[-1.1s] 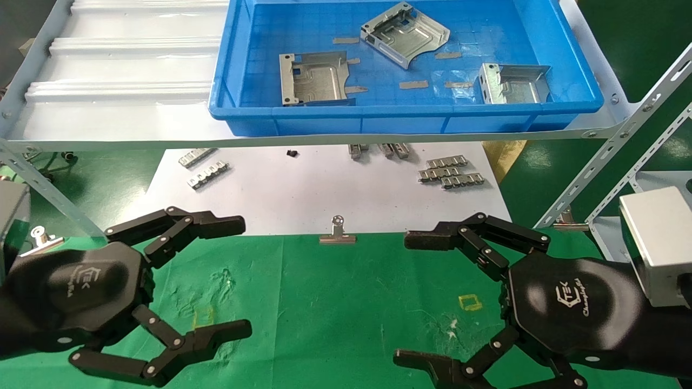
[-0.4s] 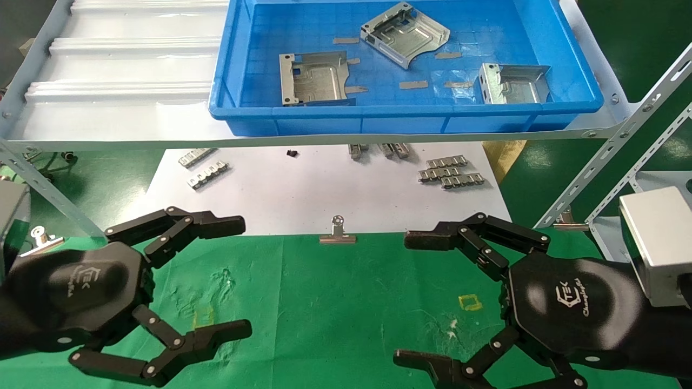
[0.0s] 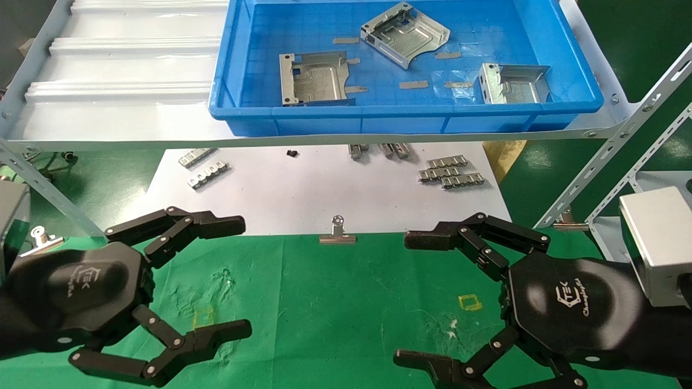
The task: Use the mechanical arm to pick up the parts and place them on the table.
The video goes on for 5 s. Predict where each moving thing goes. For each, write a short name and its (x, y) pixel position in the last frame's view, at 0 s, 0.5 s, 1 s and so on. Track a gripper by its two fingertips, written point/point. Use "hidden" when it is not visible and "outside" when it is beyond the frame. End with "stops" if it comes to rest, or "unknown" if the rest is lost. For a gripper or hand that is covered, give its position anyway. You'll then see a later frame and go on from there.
square silver metal housing: (404, 33) (404, 33) (404, 33) (404, 33) (404, 33) (404, 33) (404, 33) (404, 33) (404, 33) (395, 24) (383, 12)
robot's left gripper: (246, 316)/(245, 222) (249, 311)/(248, 225) (258, 294)/(256, 236) (264, 273)/(263, 253) (265, 265)/(264, 260) (265, 265)/(264, 260) (265, 265)/(264, 260) (264, 272)/(263, 253) (259, 292)/(257, 237) (249, 311)/(248, 225) (246, 316)/(245, 222)
robot's right gripper: (408, 370)/(410, 272) (408, 370)/(410, 272) (408, 370)/(410, 272) (408, 370)/(410, 272) (399, 295)/(409, 212) (371, 100)/(398, 54) (357, 60)/(389, 29) (363, 60)/(395, 38) (370, 58)/(391, 45) (378, 62)/(384, 57) (370, 42)/(372, 40)

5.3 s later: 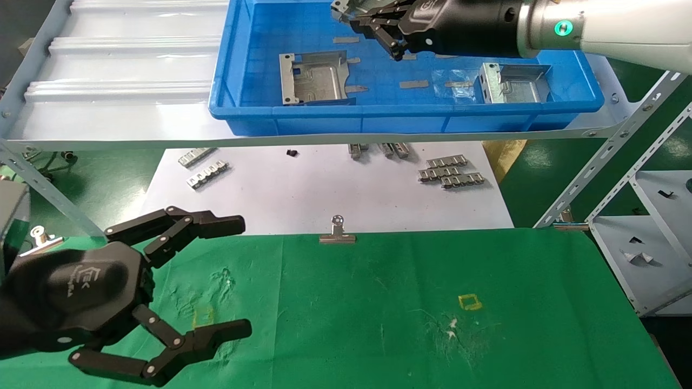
square silver metal housing: (376, 4) (389, 84) (443, 212) (473, 288) (476, 298) (473, 293) stops
robot's right gripper: (356, 50)/(357, 48) (384, 134)/(385, 131) (452, 273)/(452, 269) (487, 347)/(486, 345) (483, 340)/(482, 337) (486, 332)/(485, 327) (468, 322)/(465, 300) (464, 327)/(458, 283) (436, 336)/(432, 279) (410, 338)/(411, 273) (400, 344)/(403, 268)

